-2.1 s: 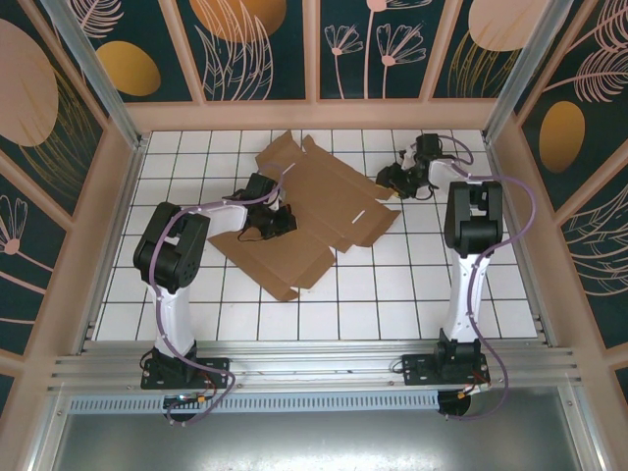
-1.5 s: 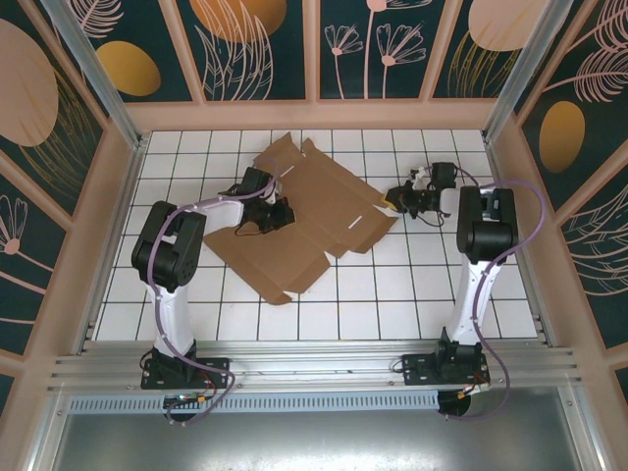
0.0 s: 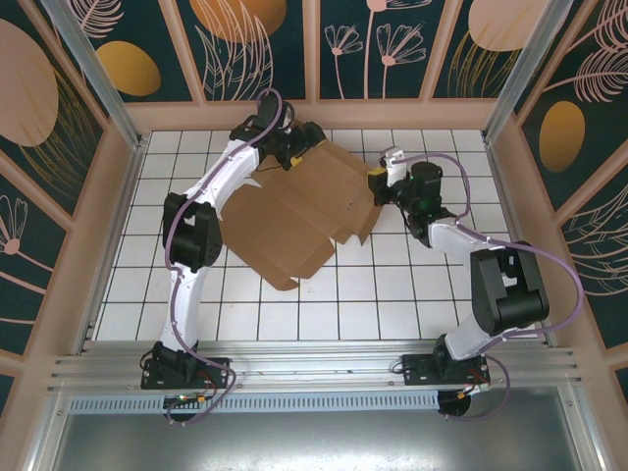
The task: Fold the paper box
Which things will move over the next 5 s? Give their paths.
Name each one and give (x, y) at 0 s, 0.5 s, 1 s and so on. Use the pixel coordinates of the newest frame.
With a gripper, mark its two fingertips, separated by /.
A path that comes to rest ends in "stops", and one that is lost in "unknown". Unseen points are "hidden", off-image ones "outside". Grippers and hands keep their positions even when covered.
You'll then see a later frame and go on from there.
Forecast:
brown cardboard box: (297, 208) (294, 209) (293, 205) (291, 201) (289, 196) (289, 202) (289, 205) (291, 201) (293, 200) (289, 198) (279, 200)
robot's left gripper: (300, 158)/(320, 140) (301, 156)/(319, 138) (306, 147)/(322, 129) (306, 142)/(319, 129) (309, 143)/(311, 141) (302, 167)/(302, 166) (297, 141)/(297, 141) (295, 145)/(295, 145) (283, 144)/(283, 143) (279, 151)/(279, 151) (272, 150)/(272, 150)
robot's right gripper: (369, 173)/(370, 173) (367, 179)/(368, 178) (365, 179)/(366, 178) (359, 179)/(360, 177) (354, 183)/(364, 174) (368, 142)/(381, 138) (319, 185)/(323, 184) (295, 248)/(295, 248) (318, 244)/(318, 244) (337, 237)/(338, 237) (346, 204)/(350, 204)

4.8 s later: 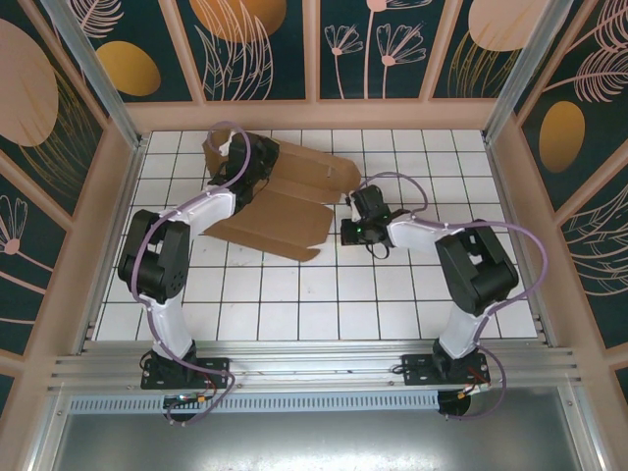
brown cardboard box: (280, 195) (279, 206) (279, 207) (279, 208) (278, 209) (274, 212) (272, 214) (273, 213) (272, 214) stops
robot's left gripper: (273, 145)/(273, 145) (272, 152)/(272, 152) (272, 157)/(272, 156) (272, 157)/(272, 157) (272, 158)/(272, 158) (264, 162)/(264, 162) stops
robot's right gripper: (345, 234)/(345, 234) (337, 150)/(347, 155) (326, 156)/(336, 165) (324, 164)/(334, 174) (321, 164)/(328, 171) (331, 177)/(337, 179) (326, 207)/(329, 209) (339, 193)/(347, 197) (329, 196)/(338, 201) (313, 193)/(320, 197) (312, 199)/(320, 203)

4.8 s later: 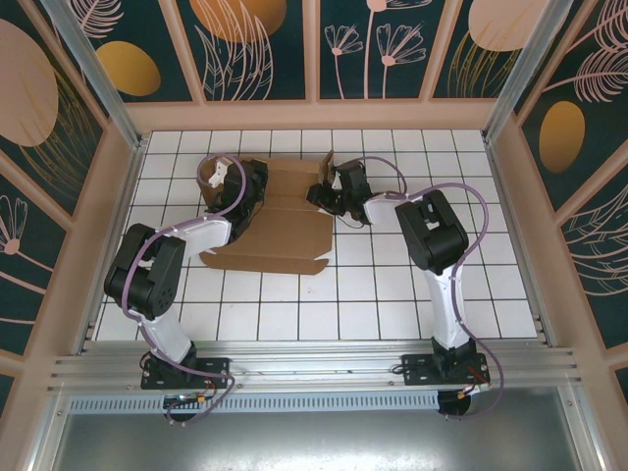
robot's right gripper: (308, 196)/(316, 201) (325, 193)/(333, 196) (367, 160)/(373, 160) (353, 168)/(361, 163) (341, 174)/(350, 166) (337, 178)/(346, 171) (335, 177)/(353, 159) (342, 176)/(349, 167) (346, 169)/(347, 168) (338, 170)/(338, 170) (325, 172)/(326, 172)

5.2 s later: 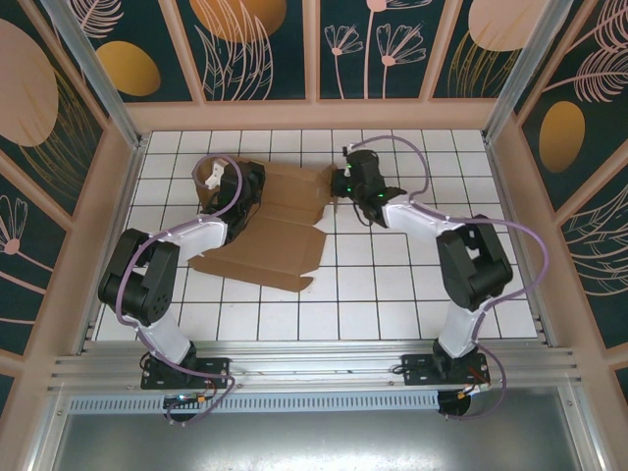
brown cardboard box: (260, 223) (259, 226) (263, 225) (267, 224) (269, 224) (267, 223) (264, 223) (263, 223) (271, 225) (278, 227) (285, 229)
robot's left gripper: (258, 167)/(258, 167) (256, 168)/(256, 168) (257, 171)/(257, 171) (262, 170)/(262, 170) (268, 169)/(268, 168) (270, 168)/(270, 168) (269, 168)/(269, 168) (269, 168)/(269, 168) (264, 169)/(264, 169) (265, 174)/(266, 166) (280, 178)/(285, 164)
robot's right gripper: (336, 175)/(338, 175) (330, 200)/(330, 199) (311, 205)/(316, 199) (341, 185)/(348, 173) (346, 187)/(354, 181) (324, 217)/(334, 204) (314, 211)/(328, 195) (309, 208)/(326, 195) (310, 198)/(322, 192) (322, 189)/(325, 188) (336, 180)/(338, 179)

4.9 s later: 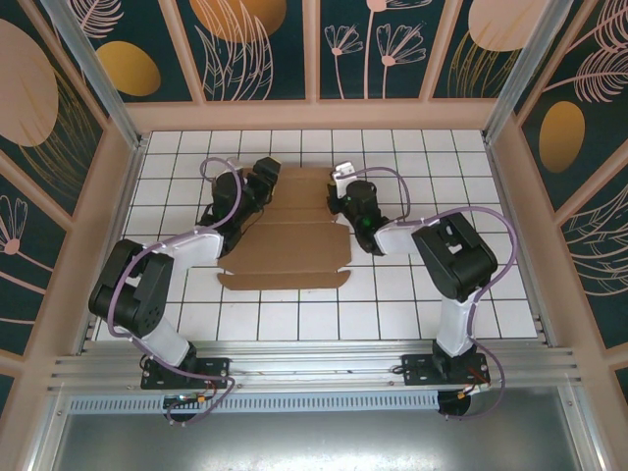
brown cardboard box: (284, 229) (288, 231) (293, 234) (294, 235) (292, 235) (292, 235) (296, 235) (296, 236) (299, 237) (304, 239) (308, 240)
robot's left gripper: (274, 176)/(278, 162) (296, 185)/(304, 177) (286, 157)/(295, 149) (287, 167)/(295, 159) (287, 167)/(295, 159) (287, 167)/(295, 159) (286, 167)/(294, 159) (288, 168)/(295, 160) (289, 169)/(295, 160) stops
robot's right gripper: (334, 181)/(336, 181) (338, 177)/(340, 176) (338, 180)/(340, 179) (338, 183)/(341, 182) (334, 195)/(343, 188) (336, 194)/(342, 190) (337, 185)/(339, 185) (334, 190)/(340, 188) (335, 186)/(336, 186) (335, 186)/(337, 185) (344, 192)/(345, 191)

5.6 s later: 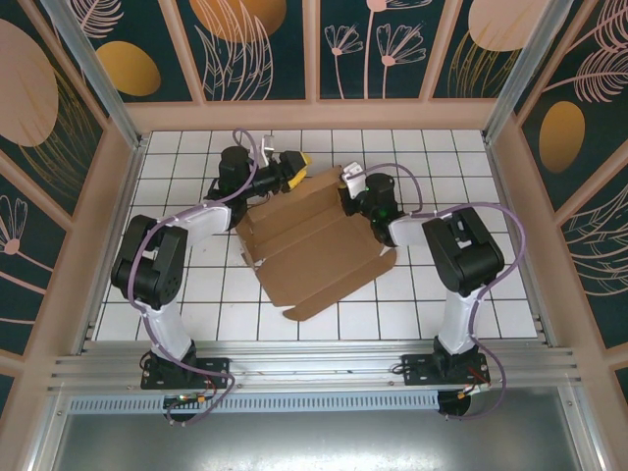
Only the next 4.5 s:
brown cardboard box: (314, 242) (315, 242) (315, 241) (314, 241) (313, 240) (310, 251) (305, 253) stops
robot's left gripper: (305, 172)/(310, 161) (311, 174)/(316, 164) (313, 175)/(317, 164) (314, 174)/(318, 164) (311, 172)/(318, 163) (263, 168)/(276, 160) (245, 188)/(263, 181) (260, 196)/(276, 186) (249, 202)/(267, 193) (244, 207)/(263, 199)
robot's right gripper: (342, 186)/(343, 185) (339, 185)/(345, 182) (343, 197)/(352, 192) (341, 186)/(348, 183) (344, 185)/(345, 185) (356, 202)/(358, 202) (355, 207)/(356, 207) stops

